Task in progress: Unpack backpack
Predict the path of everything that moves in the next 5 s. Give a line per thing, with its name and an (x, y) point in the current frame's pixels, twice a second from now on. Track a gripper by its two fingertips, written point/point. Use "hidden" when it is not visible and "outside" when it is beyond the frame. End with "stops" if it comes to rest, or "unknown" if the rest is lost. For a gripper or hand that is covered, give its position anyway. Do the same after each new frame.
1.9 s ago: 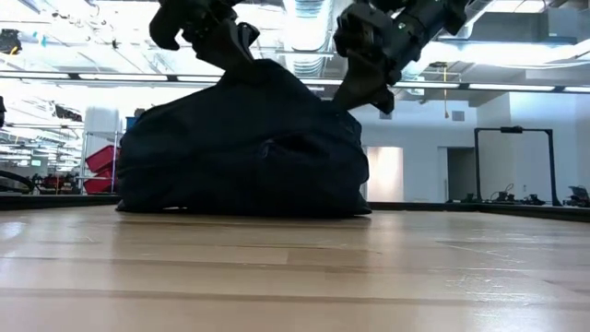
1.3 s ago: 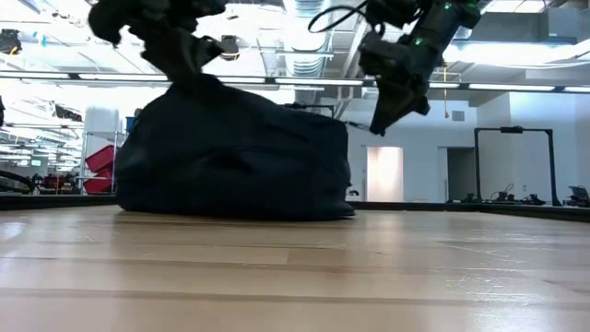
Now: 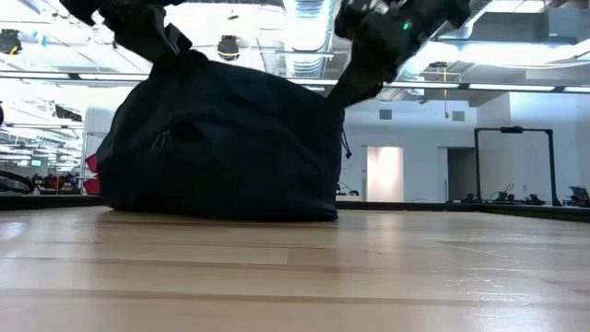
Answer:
black backpack: (221, 146) (218, 150) (257, 142) (289, 136) (297, 135) (298, 138) (294, 143) (290, 148) (290, 144) stops
robot's left gripper: (187, 76)/(187, 76) (189, 77)/(189, 77) (225, 95)/(225, 95) (232, 138)/(232, 138) (239, 92)/(238, 89) (212, 77)/(209, 62) (232, 41)/(229, 25) (248, 79)/(247, 71) (247, 45)/(248, 34) (247, 47)/(249, 38) (244, 54)/(249, 40)
robot's right gripper: (326, 106)/(327, 112) (321, 145)/(323, 146) (378, 116)/(378, 117) (349, 40)/(347, 51) (343, 43)/(342, 75) (363, 69)/(363, 98) (401, 80)/(399, 105) (341, 21)/(337, 53) (322, 21)/(321, 58) (314, 68)/(319, 92) (316, 79)/(316, 80)

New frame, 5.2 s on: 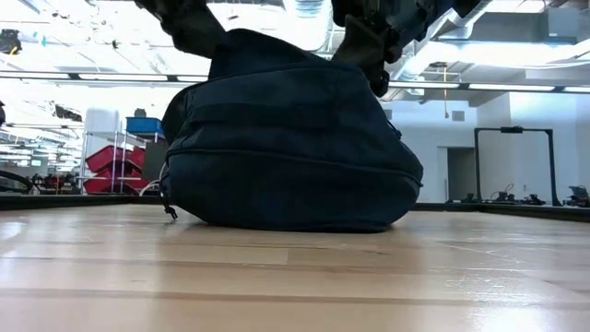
black backpack: (290, 142) (289, 141) (287, 141) (286, 140) (286, 141) (287, 142) (283, 140) (272, 136) (269, 135) stops
robot's left gripper: (232, 60)/(235, 46) (244, 13)/outside (282, 9)/outside (291, 17)/(289, 1) (303, 55)/(299, 46) (293, 74)/(290, 66) (280, 83)/(279, 82) (272, 43)/(272, 43) stops
robot's right gripper: (320, 83)/(320, 84) (320, 87)/(320, 87) (316, 88)/(316, 88) (316, 81)/(316, 81) (311, 72)/(311, 72) (309, 62)/(309, 62) (329, 43)/(332, 59) (368, 53)/(366, 71) (337, 100)/(337, 112) (341, 112)/(341, 113) (365, 105)/(365, 105)

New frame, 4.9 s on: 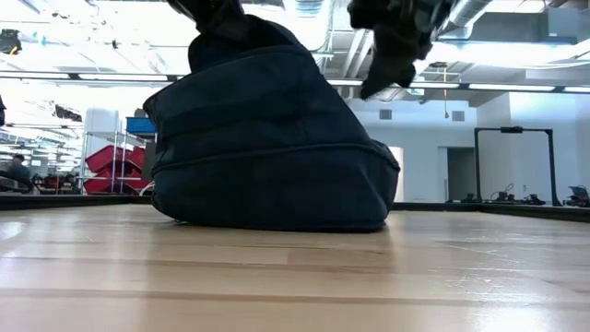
robot's left gripper: (270, 49)/(270, 49) (270, 49)/(270, 49) (275, 41)/(275, 41) (273, 43)/(273, 43) (275, 29)/(275, 29) (267, 26)/(267, 26) (258, 60)/(255, 50) outside outside (306, 21)/(294, 20) (327, 64)/(320, 72)
robot's right gripper: (360, 96)/(360, 96) (339, 71)/(339, 75) (339, 63)/(337, 75) (329, 102)/(328, 107) (362, 101)/(362, 102) (346, 91)/(346, 91) (346, 85)/(346, 85) (346, 85)/(346, 85) (345, 84)/(345, 84) (342, 84)/(342, 84) (340, 81)/(340, 81)

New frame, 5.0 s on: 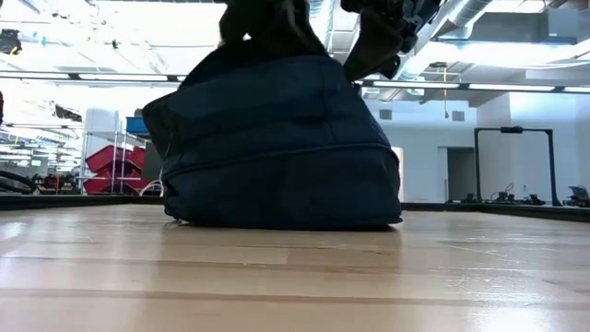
black backpack: (271, 138) (270, 136) (261, 125) (241, 125) (246, 127) (250, 129) (251, 130) (252, 130) (252, 132) (252, 134) (254, 137)
robot's left gripper: (327, 64)/(320, 72) (317, 56)/(316, 56) (291, 6)/(291, 6) outside outside outside outside outside outside (223, 17)/(228, 10) (201, 30)/(196, 15)
robot's right gripper: (340, 81)/(340, 81) (342, 82)/(342, 82) (355, 100)/(355, 100) (355, 98)/(355, 98) (369, 108)/(369, 108) (360, 69)/(364, 73) outside outside outside (287, 0)/(287, 0) (334, 37)/(334, 37)

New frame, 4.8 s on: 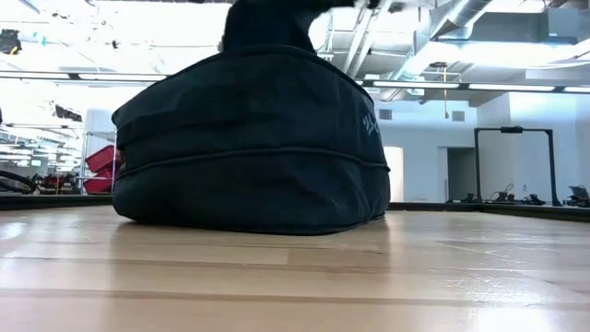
black backpack: (252, 135) (257, 139) (262, 144) stops
white mesh zipper pouch: hidden hidden hidden hidden hidden hidden hidden hidden (260, 88) (292, 40) (382, 60)
robot's left gripper: outside (195, 62)/(189, 52) (197, 67)/(192, 56) (196, 68)/(192, 57) (191, 70)/(187, 60) (173, 53)/(176, 39) (168, 60)/(171, 47) (165, 70)/(168, 60) (166, 71)/(169, 61) stops
robot's right gripper: (309, 4)/(309, 4) (378, 80)/(378, 80) (413, 126)/(413, 126) (414, 153)/(422, 144) (372, 83)/(386, 83) (308, 113)/(308, 111) (275, 134)/(274, 135) (295, 155)/(296, 155) (283, 82)/(283, 82) outside outside

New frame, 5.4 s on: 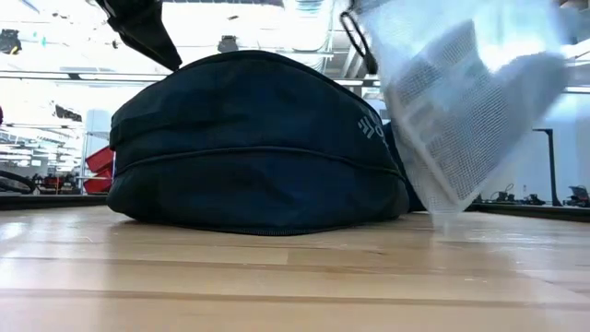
black backpack: (264, 146) (264, 146) (264, 146) (256, 149) (256, 149) (256, 149) (254, 148) (249, 152) (258, 125) (253, 143) (207, 167)
white mesh zipper pouch: (463, 92) (502, 106) (512, 155) (438, 179) (438, 179) (438, 179) (438, 179) (436, 180) (431, 182) (421, 187) (406, 197)
robot's left gripper: (179, 68)/(182, 64) (181, 73)/(185, 70) (180, 74)/(185, 71) (177, 77)/(183, 72) (166, 83)/(170, 80) (195, 84)/(197, 78) (194, 116)/(197, 114) (193, 116)/(197, 115) (192, 118)/(197, 114) (190, 119)/(196, 115) (188, 121)/(194, 117)
robot's right gripper: outside outside (523, 105)/(522, 110) (457, 36)/(460, 56) (324, 67)/(328, 81) (285, 171)/(292, 174) (292, 211)/(297, 210) (290, 176)/(290, 176) (282, 55)/(282, 55) (287, 99)/(287, 99) (289, 161)/(291, 162)

